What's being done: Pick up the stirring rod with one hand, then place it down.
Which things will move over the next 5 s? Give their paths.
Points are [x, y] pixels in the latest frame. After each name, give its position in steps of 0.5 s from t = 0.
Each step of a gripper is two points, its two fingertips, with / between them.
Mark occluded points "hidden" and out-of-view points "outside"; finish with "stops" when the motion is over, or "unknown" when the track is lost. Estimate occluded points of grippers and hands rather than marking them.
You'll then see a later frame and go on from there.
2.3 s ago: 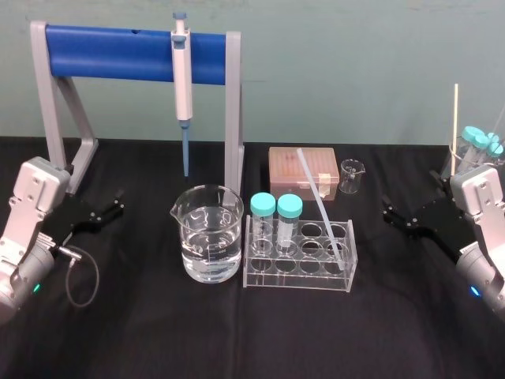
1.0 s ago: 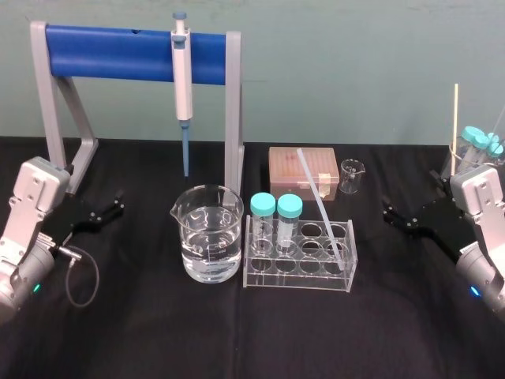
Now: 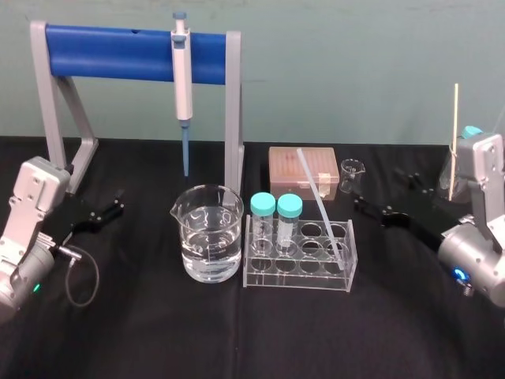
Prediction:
translucent white stirring rod: [321, 208] [321, 208] [321, 208] [321, 208] [321, 208] [321, 208] [324, 203] [328, 198] [331, 185] [340, 163] [360, 151]
robot's right gripper: [350, 189]/[390, 172] [310, 185]/[346, 164] [289, 176]/[324, 155] [282, 177]/[317, 157] [282, 174]/[318, 155] [286, 172]/[313, 157] [296, 168]/[306, 162] [301, 167]/[304, 165] [309, 146]/[313, 145] [322, 108]/[326, 106] [343, 105]/[348, 103]

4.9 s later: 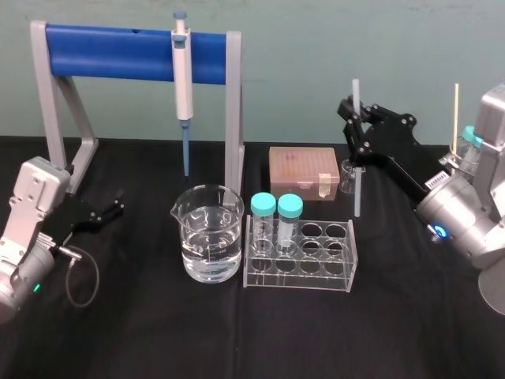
translucent white stirring rod: [357, 148] [372, 162] [369, 164] [368, 166] [368, 166] [369, 167] [369, 167] [362, 164] [355, 161] [347, 163] [335, 171]
robot's right gripper: [340, 102]/[344, 99] [352, 117]/[356, 115] [349, 120]/[353, 118] [348, 122]/[352, 119] [349, 122]/[353, 119] [349, 122]/[353, 119] [351, 123]/[355, 120] [350, 123]/[354, 121] [345, 123]/[349, 120] [328, 116]/[333, 114] [315, 122]/[319, 120]

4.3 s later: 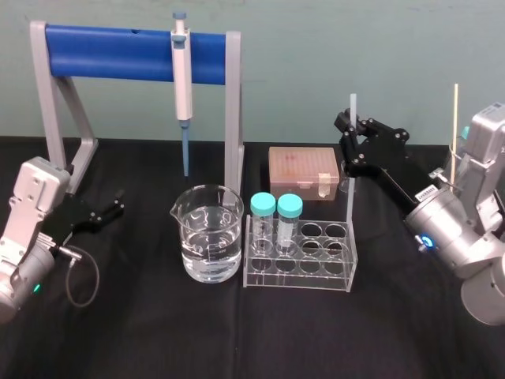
translucent white stirring rod: [351, 159] [340, 167] [328, 175] [328, 191] [329, 197] [326, 197] [324, 204] [323, 208] stops
robot's right gripper: [337, 114]/[341, 112] [318, 120]/[322, 118] [311, 131]/[315, 129] [311, 147]/[315, 145] [310, 154]/[314, 152] [307, 153]/[316, 150] [296, 155]/[324, 144] [301, 149]/[341, 135] [367, 167]/[411, 161] [371, 183]/[414, 178] [370, 181]/[414, 175]

